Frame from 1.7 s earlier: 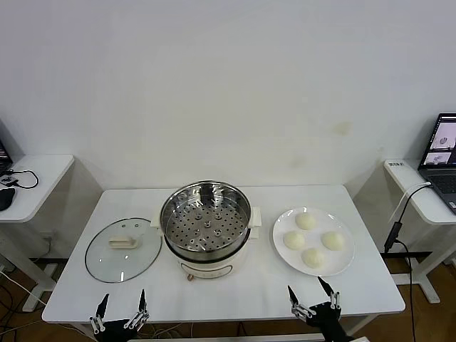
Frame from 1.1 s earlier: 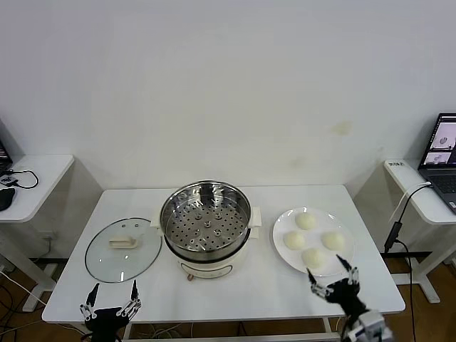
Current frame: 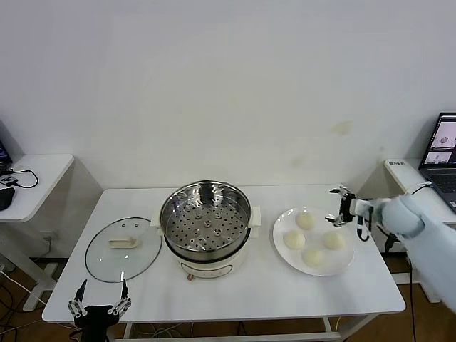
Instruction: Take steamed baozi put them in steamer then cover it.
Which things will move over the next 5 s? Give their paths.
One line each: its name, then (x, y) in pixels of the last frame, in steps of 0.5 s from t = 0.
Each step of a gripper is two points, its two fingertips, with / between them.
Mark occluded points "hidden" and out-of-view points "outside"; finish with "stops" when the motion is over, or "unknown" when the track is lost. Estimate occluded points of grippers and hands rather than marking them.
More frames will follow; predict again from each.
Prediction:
white baozi: (306, 220) (306, 220) (306, 220) (305, 220) (304, 221) (307, 221) (313, 201) (284, 170) (229, 178) (219, 189) (208, 199)
robot's left gripper: (83, 271)/(122, 270) (75, 266)/(115, 265) (74, 267)/(114, 266) (73, 268)/(113, 267) (74, 268)/(113, 267) (76, 267)/(116, 266) (83, 262)/(122, 262) (82, 258)/(121, 258) (73, 262)/(113, 261) (69, 261)/(109, 260) (69, 260)/(109, 259)
robot's right gripper: (322, 185)/(320, 210) (311, 192)/(316, 215) (308, 202)/(314, 224) (302, 202)/(307, 224) (301, 207)/(305, 223) (307, 204)/(310, 219) (304, 177)/(308, 193) (263, 154)/(269, 171) (210, 170)/(221, 186) (191, 184)/(205, 195) (191, 191)/(206, 200)

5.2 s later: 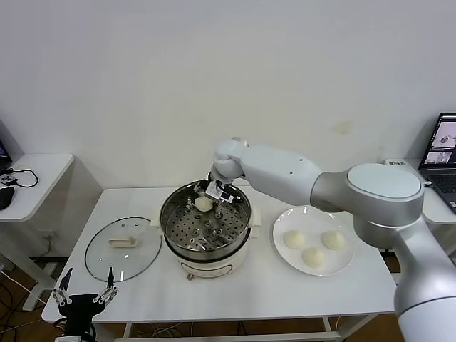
white baozi: (294, 240) (294, 240) (294, 240) (294, 240) (294, 240) (294, 240) (294, 240) (295, 237) (293, 216) (263, 188) (215, 190)
robot's left gripper: (69, 260)/(109, 258) (68, 257)/(109, 256) (65, 248)/(106, 248) (64, 245)/(105, 245) (62, 247)/(103, 247) (61, 248)/(102, 248) (61, 248)/(101, 248) (61, 248)/(101, 248) (62, 244)/(103, 244) (61, 240)/(102, 240) (54, 235)/(96, 235)
robot's right gripper: (190, 190)/(209, 200) (194, 177)/(215, 193) (236, 166)/(251, 191) (286, 189)/(296, 215) (297, 210)/(306, 235) (293, 222)/(300, 245) (290, 224)/(295, 244) (292, 224)/(296, 240) (291, 198)/(295, 214) (255, 164)/(258, 182) (201, 180)/(203, 198)

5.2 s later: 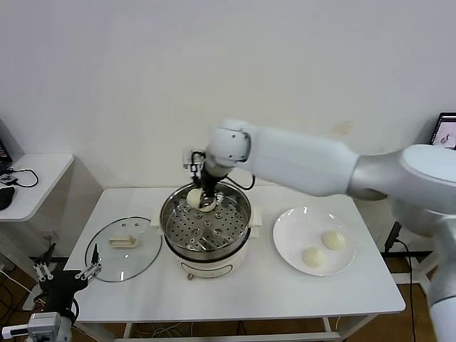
white baozi: (196, 199) (185, 217) (186, 219) stops
white baozi: (313, 257) (313, 257) (313, 257) (313, 257) (313, 257) (313, 257) (313, 257) (313, 257) (312, 248) (311, 232) (284, 217)
robot's left gripper: (53, 234)/(95, 234) (53, 234)/(96, 234) (54, 234)/(96, 233) (58, 232)/(100, 232) (65, 234)/(106, 234) stops
robot's right gripper: (191, 188)/(192, 207) (181, 204)/(182, 222) (183, 197)/(183, 223) (213, 180)/(218, 206) (277, 190)/(287, 216) (315, 218)/(325, 245) (321, 237)/(332, 264) (312, 242)/(321, 267) (311, 245)/(317, 262) (311, 225)/(316, 241) (285, 180)/(290, 196)

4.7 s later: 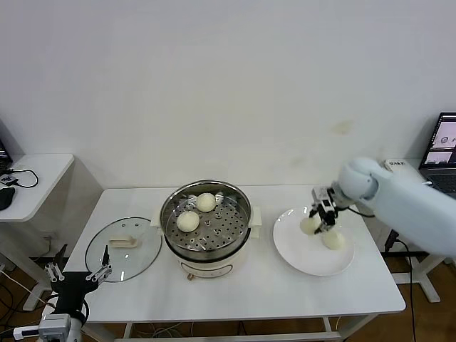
white baozi: (310, 225) (267, 212) (224, 199) (207, 226) (202, 237) stops
robot's left gripper: (65, 235)/(106, 236) (61, 236)/(103, 236) (52, 235)/(95, 235) (50, 237)/(93, 235) (49, 237)/(93, 236) (51, 237)/(94, 235) (55, 233)/(97, 232) (67, 229)/(107, 230) (72, 232)/(112, 234) stops
robot's right gripper: (305, 207)/(310, 222) (265, 170)/(270, 186) (215, 190)/(225, 205) (196, 216)/(210, 227) (190, 228)/(205, 237) (189, 224)/(214, 237) (207, 190)/(230, 210) (274, 177)/(288, 202) (329, 198)/(337, 224) (342, 215)/(348, 240) (333, 221)/(337, 245)

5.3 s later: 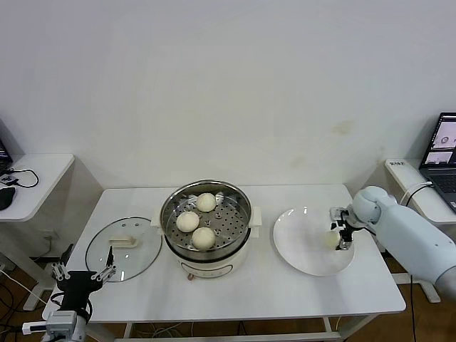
white baozi: (333, 240) (326, 223) (320, 205) (293, 203) (262, 205) (230, 206) (225, 212) (226, 218) stops
robot's right gripper: (331, 223)/(335, 244) (331, 224)/(335, 241) (321, 194)/(324, 212) (276, 162)/(279, 182) (231, 173)/(233, 194) (224, 190)/(224, 210) (223, 202)/(224, 221) (225, 197)/(225, 223) (226, 183)/(226, 209) (243, 164)/(234, 191) (286, 154)/(262, 175)

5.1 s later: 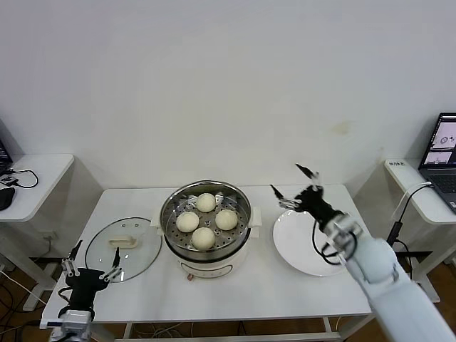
glass lid with cream handle: (123, 249) (123, 249) (123, 249) (123, 249) (123, 249) (123, 249) (123, 249) (122, 249) (113, 250) (96, 249) (68, 239)
robot's left gripper: (80, 231)/(117, 237) (92, 231)/(116, 247) (113, 226)/(120, 244) (117, 219)/(119, 237) (118, 214)/(119, 231) (120, 209)/(120, 227) (120, 205)/(121, 223) (121, 213)/(122, 221) (117, 217)/(117, 219) (92, 215)/(93, 216) (62, 196)/(63, 198)
robot's right gripper: (298, 157)/(273, 176) (358, 207)/(326, 213) (383, 248)/(349, 247) (390, 262)/(355, 260) (389, 267)/(354, 265) (387, 270)/(352, 268) (385, 271)/(350, 269) (383, 271)/(349, 270) (376, 267)/(343, 267) (365, 259)/(333, 261) (355, 254)/(324, 258)

